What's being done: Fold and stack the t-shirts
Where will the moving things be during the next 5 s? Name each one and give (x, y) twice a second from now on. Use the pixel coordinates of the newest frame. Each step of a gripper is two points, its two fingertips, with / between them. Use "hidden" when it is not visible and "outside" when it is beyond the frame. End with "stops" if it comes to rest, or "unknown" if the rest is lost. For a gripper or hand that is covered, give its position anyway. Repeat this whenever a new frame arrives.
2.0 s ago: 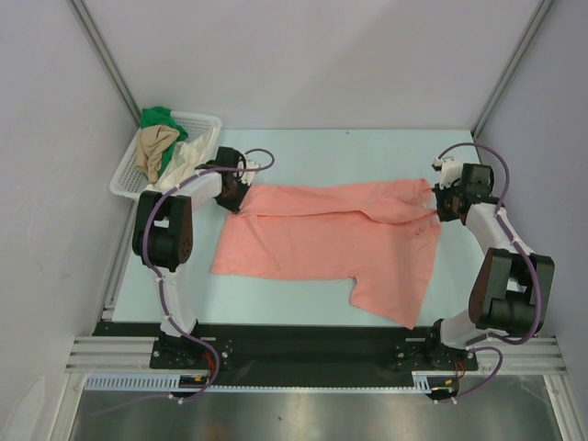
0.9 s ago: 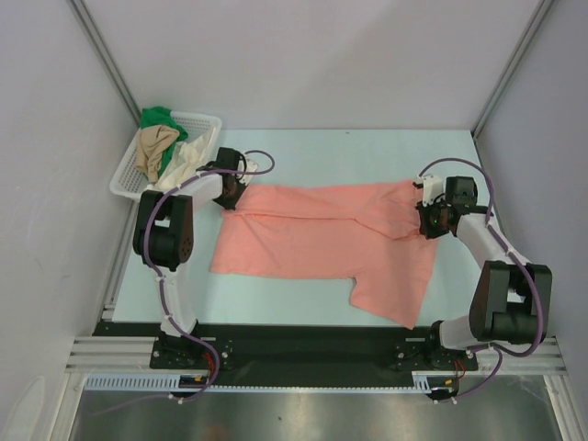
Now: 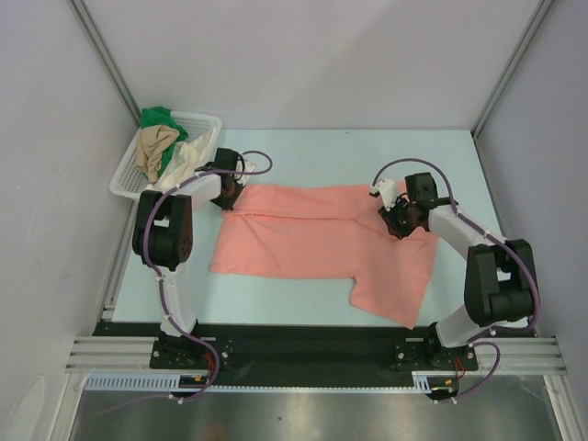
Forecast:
robot's right gripper: (390, 232)/(393, 229) (386, 231)/(389, 229) (384, 235)/(387, 231) (386, 231)/(387, 230) (389, 229)/(389, 229) (392, 208)/(392, 208) (391, 198)/(398, 191) (384, 221)/(386, 218) (381, 227)/(385, 221) (382, 223)/(384, 220) (382, 218)/(382, 218)

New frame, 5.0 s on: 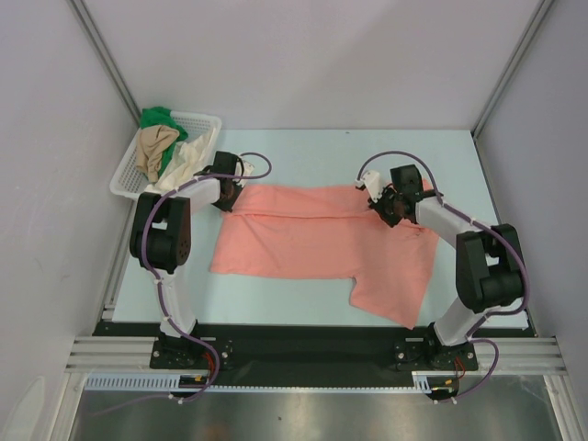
salmon pink t-shirt: (338, 241) (338, 241) (338, 241) (338, 241) (338, 241) (338, 241) (341, 236) (346, 230) stops
robot's left gripper: (223, 208)/(223, 208) (223, 208)/(223, 208) (222, 208)/(223, 208) (223, 189)/(226, 191) (227, 194)/(230, 196) (226, 193)/(228, 195) (226, 189)/(228, 190) (223, 180)/(231, 185) (230, 185)/(240, 189) (235, 191)/(238, 193) (237, 188)/(237, 188)
robot's right gripper: (382, 218)/(382, 218) (378, 236)/(378, 236) (371, 231)/(375, 224) (403, 198)/(411, 194) (420, 181)/(428, 179) (420, 183)/(420, 183) (421, 178)/(421, 178) (421, 167)/(421, 167) stops

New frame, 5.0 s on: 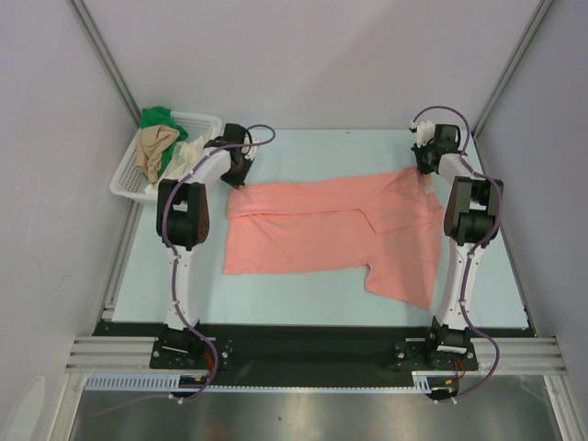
salmon pink t-shirt: (346, 230) (344, 219) stops
robot's left gripper: (237, 187)/(237, 187) (235, 174)/(235, 174) (233, 166)/(238, 168) (227, 143)/(246, 152) (219, 207)/(238, 218) (213, 206)/(232, 216) (210, 210)/(227, 219) (210, 215)/(226, 223) (212, 241)/(221, 244) (219, 246)/(227, 247) (221, 247)/(226, 248)
robot's right gripper: (421, 168)/(421, 168) (422, 161)/(422, 161) (422, 158)/(424, 158) (423, 150)/(440, 142) (397, 266)/(401, 251) (409, 299)/(409, 284) (414, 302)/(414, 289) (413, 288)/(413, 288) stops

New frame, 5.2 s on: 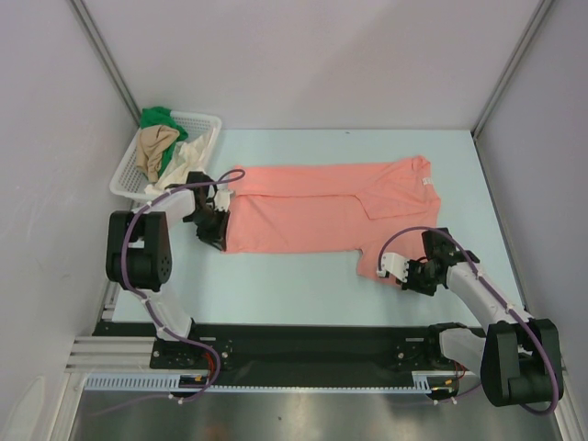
salmon pink t-shirt: (342, 215) (340, 212) (337, 205) (336, 199) (333, 194) stops
robot's left gripper: (223, 249)/(225, 249) (223, 247)/(223, 247) (221, 234)/(221, 234) (222, 210)/(222, 210) (222, 204)/(222, 204) (221, 184)/(226, 186) (227, 189)/(236, 193) (232, 211)/(239, 214) stops
robot's right gripper: (413, 287)/(413, 287) (414, 284)/(414, 284) (417, 230)/(417, 230) (418, 205)/(418, 205) (422, 181)/(422, 181) (416, 164)/(419, 162) (403, 179)/(414, 172) (388, 204)/(397, 198) (383, 203)/(391, 198) (378, 201)/(383, 197) (377, 192)/(377, 192)

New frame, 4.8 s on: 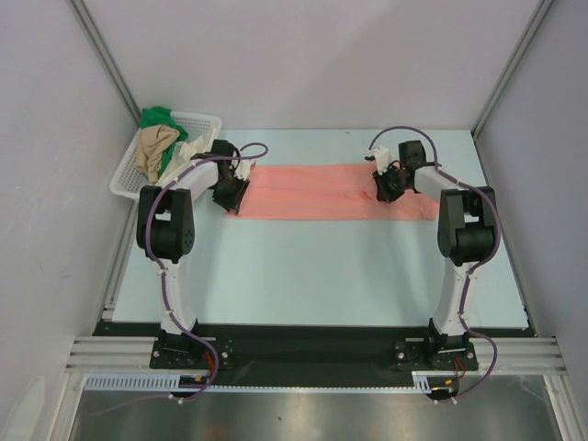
salmon pink t-shirt: (332, 192) (332, 192) (332, 192) (332, 192) (332, 192) (333, 193) (332, 204) (329, 207) (327, 209) (324, 210) (316, 215)
robot's left gripper: (230, 210)/(237, 213) (230, 210)/(237, 213) (224, 193)/(237, 204) (225, 212)/(231, 221) (229, 212)/(233, 220) (230, 220)/(230, 220) (238, 260)/(238, 260) (241, 268)/(241, 268) (242, 271)/(242, 271) (248, 278)/(248, 278) (276, 302)/(276, 302)
robot's right gripper: (378, 199)/(378, 199) (368, 166)/(372, 163) (370, 176)/(380, 168) (376, 192)/(386, 184) (382, 195)/(392, 187) (398, 193)/(409, 187) (406, 184)/(418, 180) (421, 204)/(433, 201) (421, 207)/(431, 206) (415, 189)/(421, 188) (370, 162)/(376, 160)

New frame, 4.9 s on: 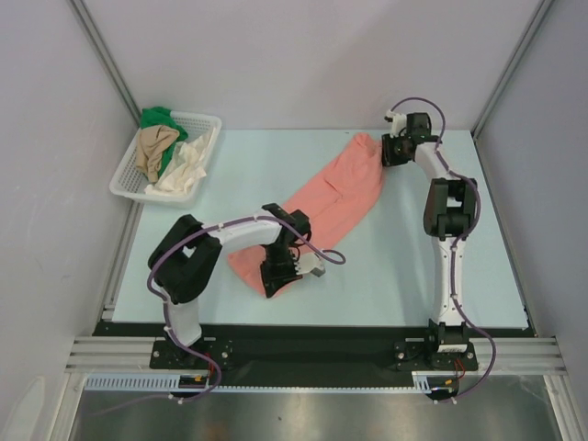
salmon pink t-shirt: (316, 213) (317, 223) (324, 226) (331, 227) (331, 227) (331, 227) (331, 227) (331, 227) (331, 227) (329, 222) (327, 220)
robot's left gripper: (270, 297)/(270, 297) (310, 317)/(310, 317) (348, 314)/(348, 314) (367, 280)/(369, 302) (262, 239)/(279, 240) (262, 284)/(278, 279) (280, 291)/(293, 287) (291, 300)/(301, 298) (297, 301)/(297, 301) (285, 291)/(285, 291) (277, 279)/(277, 279)
robot's right gripper: (380, 165)/(386, 163) (356, 155)/(361, 154) (374, 153)/(380, 151) (389, 158)/(400, 156) (389, 219)/(399, 222) (364, 286)/(374, 292) (362, 303)/(373, 309) (357, 311)/(368, 317) (356, 310)/(359, 313) (354, 303)/(354, 303) (347, 301)/(347, 301)

